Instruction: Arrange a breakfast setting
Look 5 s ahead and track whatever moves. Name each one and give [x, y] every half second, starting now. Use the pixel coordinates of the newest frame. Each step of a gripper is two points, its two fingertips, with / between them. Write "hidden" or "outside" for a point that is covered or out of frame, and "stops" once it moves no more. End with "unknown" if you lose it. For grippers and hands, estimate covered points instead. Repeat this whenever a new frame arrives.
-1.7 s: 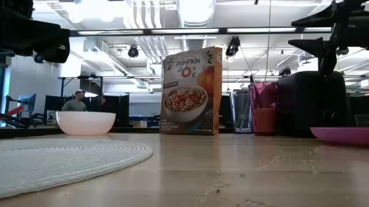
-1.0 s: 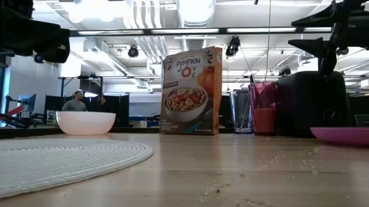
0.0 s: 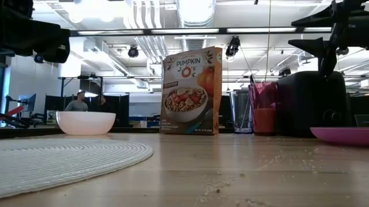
robot's left gripper: [68, 33]/[60, 30] [68, 33]/[60, 30] [68, 33]/[60, 30] [68, 33]/[60, 30] [68, 33]/[60, 30] [68, 33]/[60, 29] [68, 33]/[60, 29] [68, 10]/[60, 6] outside [93, 26]/[90, 21] [96, 55]/[96, 52]

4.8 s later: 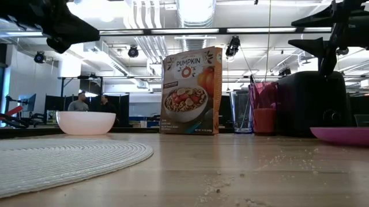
round white woven placemat: [43, 162] [43, 162] [43, 162] [43, 162] [53, 162] [82, 162] [118, 158] [154, 153] [183, 149] stops
robot's left gripper: [100, 39]/[99, 35] [83, 93]/[83, 90] [41, 123]/[38, 120] outside outside [81, 146]/[76, 146] [142, 147]/[140, 148] [175, 141]/[175, 142] [184, 135]/[185, 135] [181, 112]/[182, 111] [145, 96]/[145, 96]

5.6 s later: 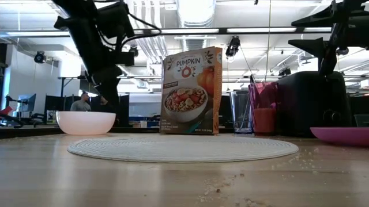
pale pink bowl: [86, 122] [86, 122] [86, 122] [88, 120] [102, 109] [116, 99] [127, 99] [133, 109] [134, 109] [134, 109] [134, 120]
robot's left gripper: [116, 107]/[118, 108] [103, 103]/[109, 107] [91, 111]/[98, 115] [91, 124]/[93, 126] [113, 114]/[113, 114] [131, 87]/[131, 87] [126, 91]/[126, 91] [128, 103]/[128, 103] [131, 98]/[131, 98] [130, 97]/[130, 95] [138, 89]/[137, 79]

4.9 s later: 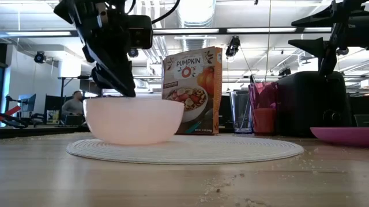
magenta plate: [351, 136] [351, 136] [351, 136] [351, 136] [351, 136] [351, 136] [351, 136] [351, 136] [351, 136] [326, 128] [268, 108]
robot's left gripper: [133, 95]/[133, 88] [149, 19]/[145, 6] [136, 6]/outside [126, 32]/[127, 26] [115, 27]/[115, 21] [99, 17]/[99, 10] [82, 13]/[81, 7] [75, 13]/[74, 7] stops
robot's right gripper: [292, 25]/[289, 40] [292, 25]/[289, 40] [291, 25]/[289, 40] [290, 27]/[288, 42] [282, 28]/[285, 41] [311, 47]/[323, 58] [327, 74]/[346, 82] [340, 104]/[359, 109] [355, 135]/[366, 135] [346, 125]/[346, 125] [280, 71]/[280, 71]

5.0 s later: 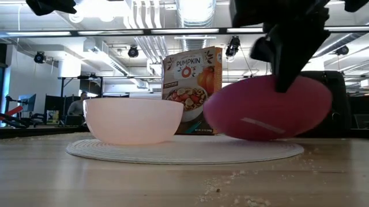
magenta plate: [268, 108] [247, 125] [247, 122] [244, 133] stops
Pumpkin O's cereal box: [191, 92] [191, 92] [191, 92] [191, 92] [191, 92] [191, 92] [192, 92] [192, 92] [192, 91] [187, 89] [179, 87]
robot's left gripper: [76, 12]/[75, 7] [76, 12]/[75, 7] [76, 12]/[75, 6] [76, 12]/[75, 6] [79, 15]/[78, 9] [90, 16]/[90, 13] [97, 8]/[97, 5] [96, 7]/[96, 4] [95, 10]/[95, 7] [94, 11]/[94, 8] [96, 12]/[97, 10]
robot's right gripper: [280, 71]/[280, 71] [279, 106]/[279, 106] [272, 104]/[272, 104] [269, 104]/[264, 104] [253, 68]/[249, 71] [228, 31]/[234, 35] [213, 33]/[220, 37] [206, 54]/[213, 56] [203, 68]/[203, 68] [188, 47]/[188, 47] [188, 48]/[188, 48]

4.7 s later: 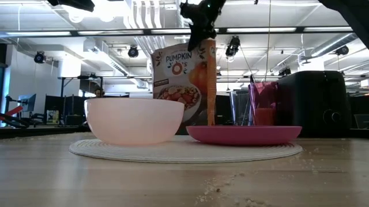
Pumpkin O's cereal box: [184, 89] [175, 87] [167, 85] [166, 85] [166, 84] [166, 84] [167, 84] [167, 84] [144, 86] [106, 87] [71, 85]
robot's left gripper: [94, 11]/[94, 8] [102, 12]/[102, 12] [112, 19]/[112, 20] [117, 32]/[118, 34] [116, 40]/[117, 41] [118, 47]/[120, 49] [138, 48]/[141, 52] [145, 55]/[146, 56] [128, 57]/[128, 57] [85, 55]/[85, 55] [67, 51]/[67, 51]
robot's right gripper: [191, 50]/[191, 50] [186, 46]/[186, 46] [183, 41]/[183, 41] [184, 42]/[184, 42] [186, 43]/[186, 43] [186, 43]/[186, 43] [186, 43]/[186, 43] [186, 43]/[186, 43] [188, 29]/[188, 29] [200, 16]/[200, 16] [211, 6]/[211, 6]

